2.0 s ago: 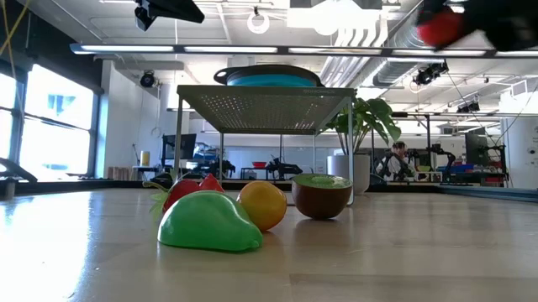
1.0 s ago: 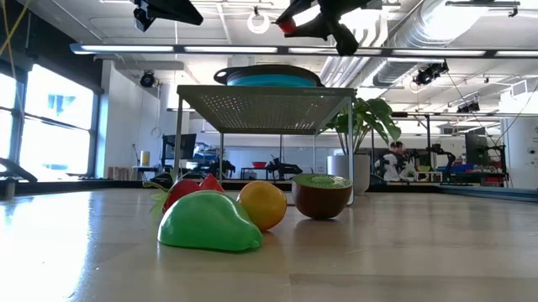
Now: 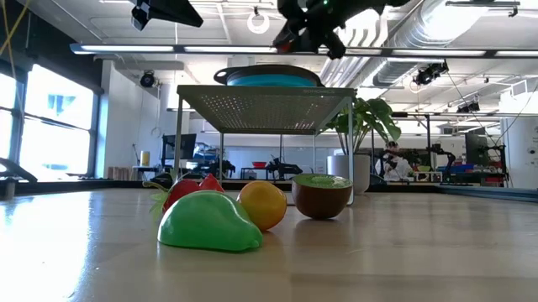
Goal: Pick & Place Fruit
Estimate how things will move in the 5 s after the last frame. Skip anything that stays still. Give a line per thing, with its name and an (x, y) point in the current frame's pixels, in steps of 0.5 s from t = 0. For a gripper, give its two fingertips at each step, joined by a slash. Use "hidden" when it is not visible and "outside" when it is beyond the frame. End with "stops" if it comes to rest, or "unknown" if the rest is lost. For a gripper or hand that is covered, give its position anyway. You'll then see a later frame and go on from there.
robot's left gripper: (203, 13)/(203, 13) (203, 14)/(203, 14) (203, 14)/(203, 14) (199, 19)/(199, 19) (199, 17)/(199, 17) (199, 16)/(199, 16) (204, 6)/(204, 6) outside outside outside outside
robot's right gripper: (276, 40)/(282, 46) (274, 65)/(282, 69) (273, 55)/(288, 64) outside/(289, 2) outside outside outside outside outside outside outside/(398, 1)

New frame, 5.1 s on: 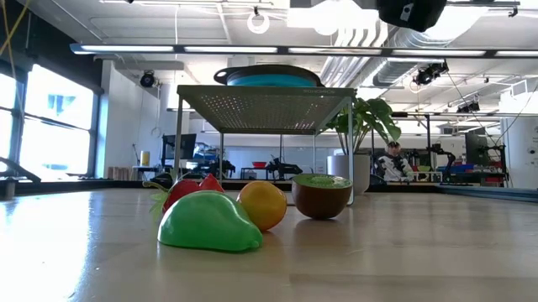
robot's right gripper: outside/(386, 8) outside/(376, 22) outside/(363, 49) (364, 31)/(359, 76) (322, 68)/(320, 108) (326, 131)/(322, 152) (310, 147)/(315, 163) (317, 179)/(317, 186) (320, 198)/(320, 196) stops

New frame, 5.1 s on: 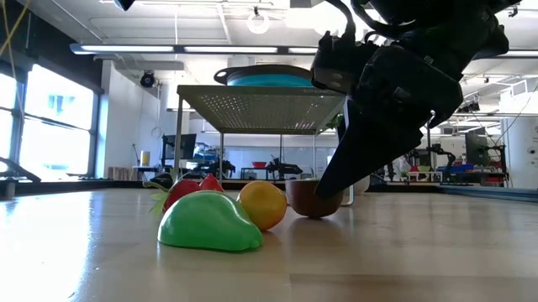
robot's right gripper: (318, 195)/(318, 197) (317, 192)/(316, 195) (301, 105)/(300, 128) outside/(283, 3) outside (274, 44)/(289, 52) (277, 54)/(295, 62) (277, 10)/(296, 28) outside outside outside

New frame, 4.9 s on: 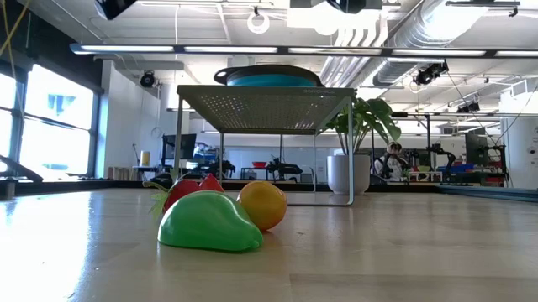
robot's left gripper: outside (177, 62)/(177, 62) (161, 133)/(161, 133) (166, 139)/(166, 139) (176, 152)/(182, 147) (161, 164)/(194, 144) (185, 153)/(227, 119) (191, 174)/(237, 142) (196, 178)/(242, 156) (188, 199)/(237, 183) (190, 199)/(234, 184)

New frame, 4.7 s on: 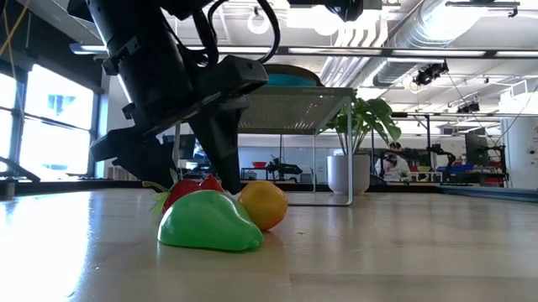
pointed red-orange fruit piece: (210, 188) (208, 188) (205, 188) hidden (209, 121) (212, 60) hidden (222, 23) (227, 37) (237, 50) (240, 58)
robot's left gripper: (189, 199)/(237, 183) (193, 198)/(228, 187) (199, 197)/(222, 189) (194, 199)/(216, 192) (193, 166)/(212, 157) (210, 63)/(224, 44) outside (224, 14)/(230, 0) (224, 34)/(231, 25) (241, 47)/(249, 38) (237, 55)/(246, 48)

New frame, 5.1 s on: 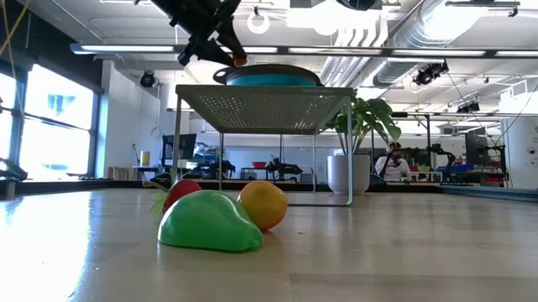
robot's left gripper: (238, 56)/(247, 48) (243, 59)/(255, 47) (237, 23)/(245, 9) outside outside (143, 12)/outside (159, 61)/(170, 43) (136, 90)/(136, 75) (145, 134)/(136, 129) (155, 167)/(147, 165) (166, 170)/(161, 169)

